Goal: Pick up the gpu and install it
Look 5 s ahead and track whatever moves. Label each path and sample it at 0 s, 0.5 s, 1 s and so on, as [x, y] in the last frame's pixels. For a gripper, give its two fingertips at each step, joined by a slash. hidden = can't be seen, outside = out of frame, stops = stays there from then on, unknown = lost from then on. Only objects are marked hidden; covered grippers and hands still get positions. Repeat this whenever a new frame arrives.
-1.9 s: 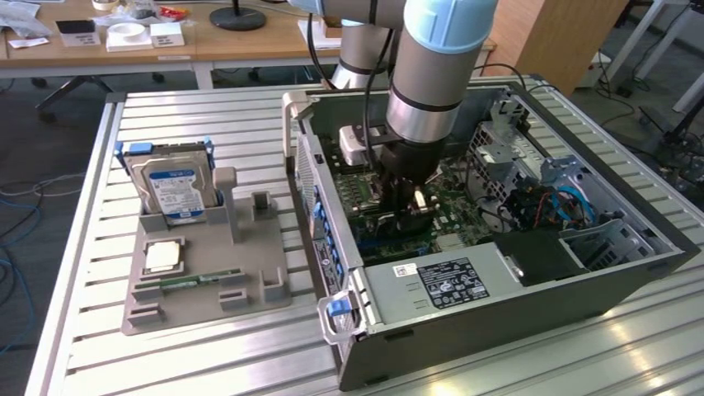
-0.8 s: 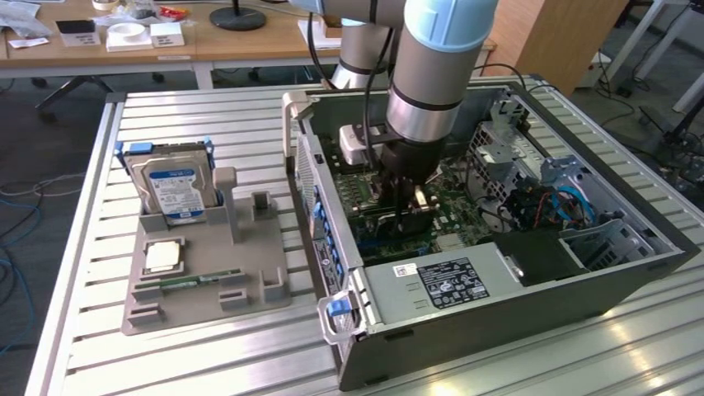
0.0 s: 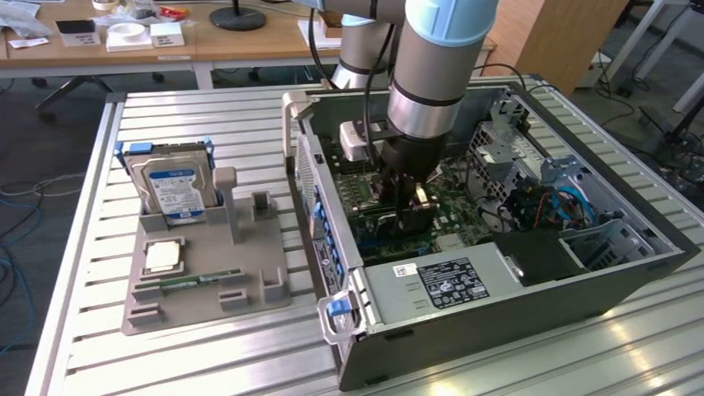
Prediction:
gripper: [386, 205]/[398, 232] [386, 204]/[398, 232] [387, 203]/[399, 231] [387, 202]/[399, 230] [387, 201]/[399, 229] [387, 201]/[400, 229] [387, 201]/[400, 229] [387, 201]/[400, 229] [388, 200]/[400, 228] [388, 196]/[401, 224] [390, 190]/[403, 219]

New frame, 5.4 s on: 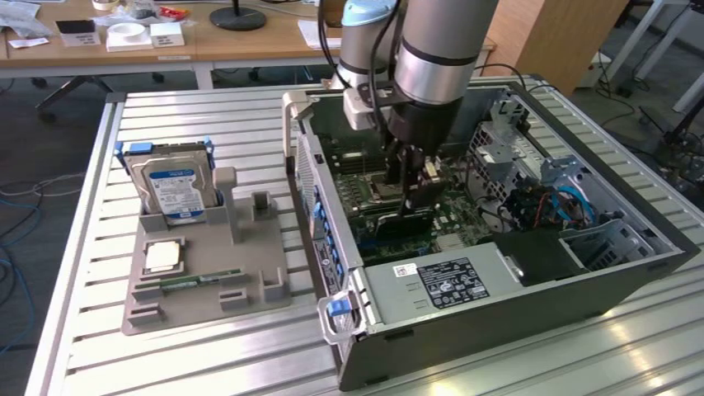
gripper: [391, 185]/[405, 213] [393, 178]/[406, 207] [394, 175]/[407, 204] [394, 175]/[407, 204] [394, 175]/[407, 204] [394, 178]/[406, 202] [396, 183]/[404, 198] [399, 189]/[401, 192] stops

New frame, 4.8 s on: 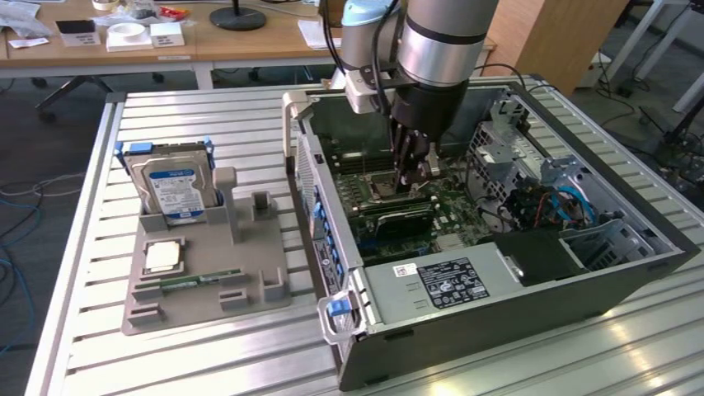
gripper: [400, 191]/[400, 191] [399, 189]/[399, 190] [398, 189]/[398, 190] [396, 194]/[397, 194] [398, 196]/[398, 197] [397, 201]/[397, 201] [396, 203]/[396, 203] [395, 206]/[395, 206] stops

